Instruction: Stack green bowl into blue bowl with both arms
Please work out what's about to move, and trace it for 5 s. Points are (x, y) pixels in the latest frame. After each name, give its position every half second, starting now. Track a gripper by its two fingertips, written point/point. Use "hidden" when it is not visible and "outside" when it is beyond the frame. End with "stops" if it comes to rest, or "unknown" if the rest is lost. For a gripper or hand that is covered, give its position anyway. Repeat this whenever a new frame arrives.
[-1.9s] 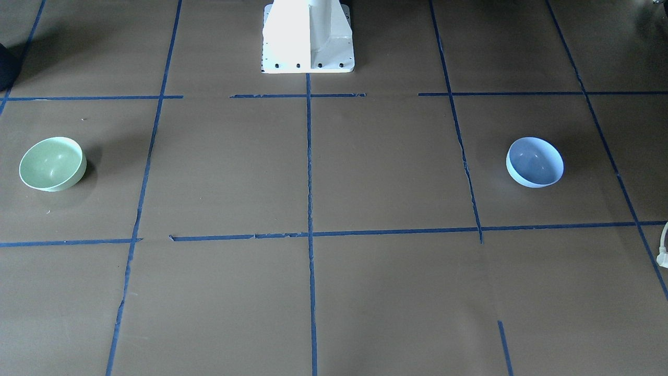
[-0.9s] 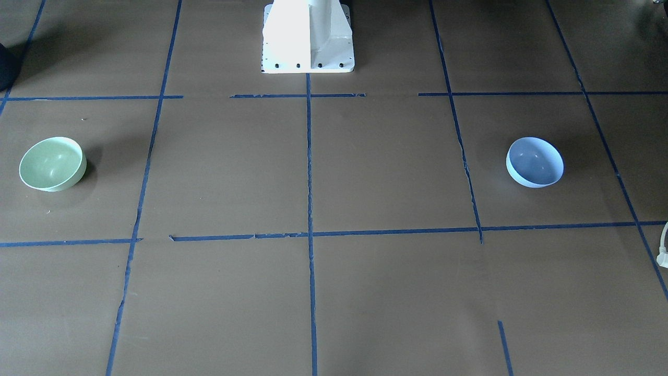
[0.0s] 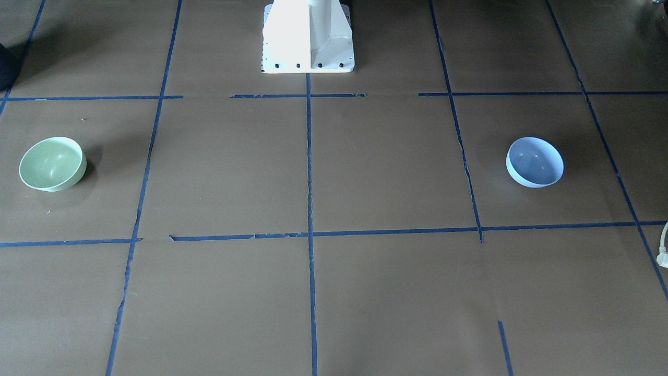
green bowl: (52, 164) (52, 164) (52, 164) (52, 164) (52, 164) (51, 166) (50, 168) (48, 165) (45, 161) (41, 160) (37, 161)
robot's left gripper: outside outside outside outside outside outside outside outside outside/(651, 147) (614, 163)/(587, 161) (575, 161)/(550, 159)
robot's right gripper: outside outside outside (20, 161)/outside (52, 164)/(20, 163) (54, 166)/(26, 164) (38, 166)/(35, 166) (27, 163)/(26, 163) (30, 161)/(29, 161) (23, 162)/(22, 162) (23, 164)/(22, 164)

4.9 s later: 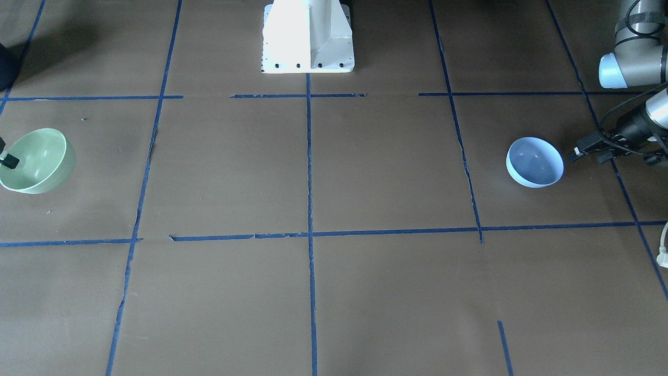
green bowl: (37, 161) (38, 161) (39, 162) (44, 162) (54, 162) (61, 162) (81, 161) (150, 157) (219, 153) (269, 151) (285, 154)
blue bowl: (534, 162) (530, 161) (526, 161) (488, 163) (400, 168) (336, 168) (314, 162) stops
robot's left gripper: (581, 162)/(556, 159) (558, 160)/(536, 157) (542, 161)/(541, 161) (508, 167)/(507, 167) (417, 170)/(416, 170) (350, 163)/(349, 163) (334, 154)/(328, 155) (357, 153)/(333, 157) (407, 149)/(377, 154) (452, 149)/(422, 151) (490, 150)/(460, 151)
robot's right gripper: (23, 164)/(22, 164) (24, 165)/(22, 165) (24, 165)/(23, 165) (26, 166)/(25, 166) (37, 166)/(36, 166) (45, 167)/(44, 167) (49, 168)/(48, 168) (94, 168)/(93, 168) (181, 163)/(179, 164) (261, 153)/(260, 153) (285, 145)/(283, 145)

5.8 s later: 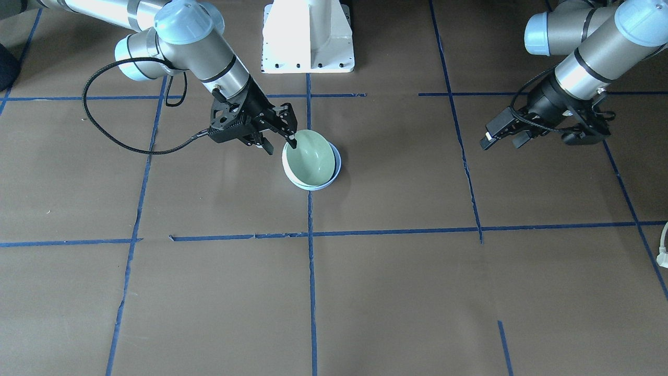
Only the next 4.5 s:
robot's left gripper: (513, 145)/(484, 147) (562, 139)/(532, 139) (650, 127)/(613, 125) outside/(665, 108) outside outside stops
robot's right gripper: (293, 147)/(264, 154) (245, 166)/(207, 172) (143, 175)/(100, 184) (37, 166)/outside outside outside outside outside outside outside

